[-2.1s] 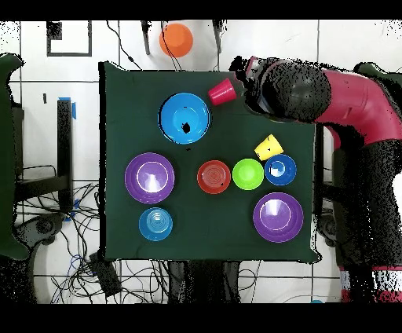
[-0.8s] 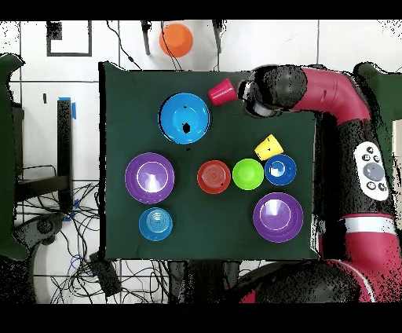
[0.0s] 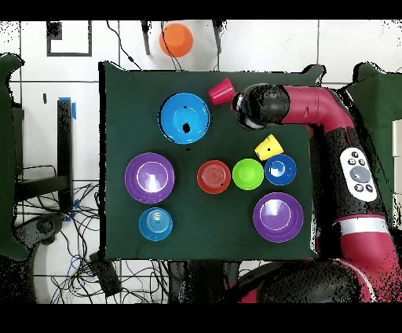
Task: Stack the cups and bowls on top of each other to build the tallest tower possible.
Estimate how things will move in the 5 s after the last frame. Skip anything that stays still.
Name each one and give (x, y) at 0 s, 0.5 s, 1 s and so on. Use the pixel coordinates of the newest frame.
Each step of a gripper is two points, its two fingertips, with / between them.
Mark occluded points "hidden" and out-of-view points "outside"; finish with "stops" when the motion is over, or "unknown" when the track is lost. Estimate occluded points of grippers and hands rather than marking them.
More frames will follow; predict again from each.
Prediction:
green bowl: (248, 174) (248, 174) (248, 174) (248, 174) (248, 174) (248, 174) (248, 174) (248, 174) (247, 174) (246, 168) (244, 162)
yellow cup: (269, 148) (269, 148) (269, 148) (269, 148) hidden (269, 148) (269, 148) (269, 148) (269, 147) (264, 142) (258, 136)
small dark blue bowl: (280, 170) (280, 170) (280, 170) (280, 170) (280, 170) (280, 170) hidden (280, 170) (279, 169) (273, 167) (270, 164)
gripper: (242, 104)/(254, 107) (247, 110)/(259, 113) (258, 116)/(270, 119) (260, 122)/(272, 125) (256, 134)/(267, 136) (254, 146)/(266, 148) (253, 154)/(265, 156) (254, 160)/(266, 161) (254, 163)/(266, 165) (246, 159)/(257, 160) (246, 157)/(257, 158)

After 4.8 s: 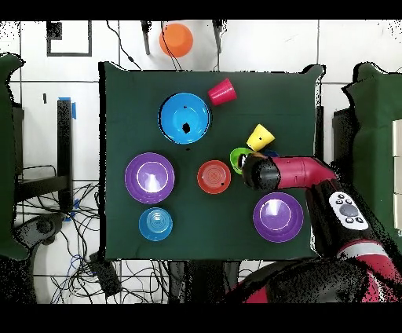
green bowl: (244, 162) (243, 162) (243, 162) (243, 162) (246, 160) (259, 158) (261, 155) (256, 149) (252, 141) (249, 135) (243, 132)
yellow cup: (260, 138) (255, 134) (255, 134) (257, 135) (261, 136) (266, 134) (272, 134) (277, 135) hidden hidden hidden
gripper: (247, 157)/(258, 159) (246, 157)/(258, 158) (247, 157)/(257, 158) (247, 157)/(257, 158) (254, 158)/(260, 159) (276, 156)/(276, 156) (281, 153)/(281, 153) (273, 145)/(273, 145) (271, 138)/(271, 138) (273, 132)/(273, 132) (270, 129)/(270, 129)

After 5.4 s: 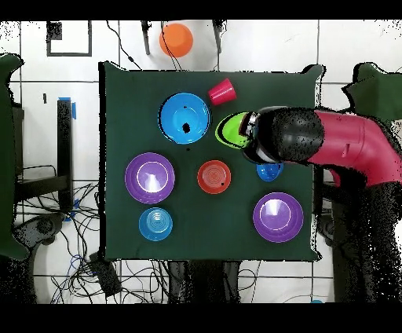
green bowl: (235, 130) (218, 128) (203, 117) (188, 116) (177, 119) (169, 118) (167, 115) (167, 115) (172, 113) (178, 109) (181, 103)
gripper: (260, 127)/(260, 127) (241, 124)/(241, 124) (225, 116)/(225, 116) (206, 116)/(206, 116) (193, 118)/(193, 118) (187, 117)/(187, 117) (186, 114)/(186, 114) (185, 114)/(185, 114) (193, 113)/(193, 113) (197, 108)/(197, 108) (200, 103)/(200, 103)

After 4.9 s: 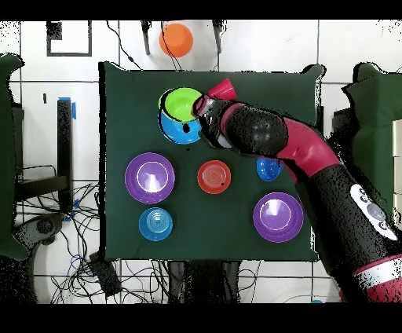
green bowl: (180, 105) (184, 98) (186, 94) (185, 94) (183, 94) (181, 95) (180, 96) (180, 96) (183, 92) (187, 87) (187, 89)
gripper: (200, 105)/(200, 105) (202, 97)/(202, 97) (204, 94)/(204, 94) (203, 95)/(203, 95) (200, 95)/(200, 95) (199, 95)/(199, 95) (197, 97)/(197, 97) (197, 96)/(197, 96) (200, 92)/(200, 92) (203, 89)/(203, 89) (204, 90)/(204, 90)

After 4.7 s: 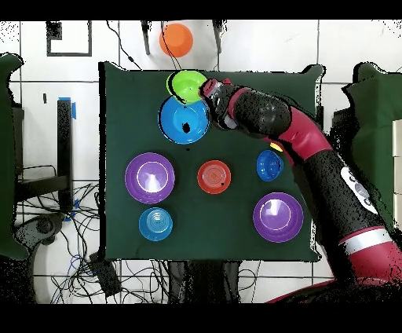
green bowl: (187, 87) (187, 91) (187, 94) (185, 95) (184, 97) (184, 97) (183, 97) (180, 97) (173, 98) (169, 99) (168, 100)
gripper: (204, 88)/(204, 88) (204, 91)/(204, 91) (204, 93)/(204, 93) (202, 95)/(202, 95) (201, 96)/(201, 96) (201, 96)/(201, 96) (201, 96)/(201, 96) (197, 96)/(197, 96) (190, 96)/(190, 96) (185, 98)/(185, 98) (185, 98)/(185, 98)

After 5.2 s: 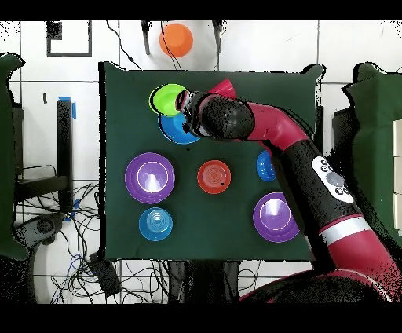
green bowl: (168, 100) (170, 99) (175, 97) (183, 93) (186, 90) (187, 90) (189, 88) (191, 86) (193, 90) (195, 96) (200, 102)
gripper: (185, 98)/(185, 98) (187, 98)/(187, 98) (193, 96)/(193, 96) (202, 91)/(202, 91) (205, 89)/(205, 89) (205, 88)/(205, 88) (206, 87)/(206, 87) (210, 85)/(210, 85) (211, 90)/(211, 90) (212, 95)/(212, 95) (218, 101)/(218, 101)

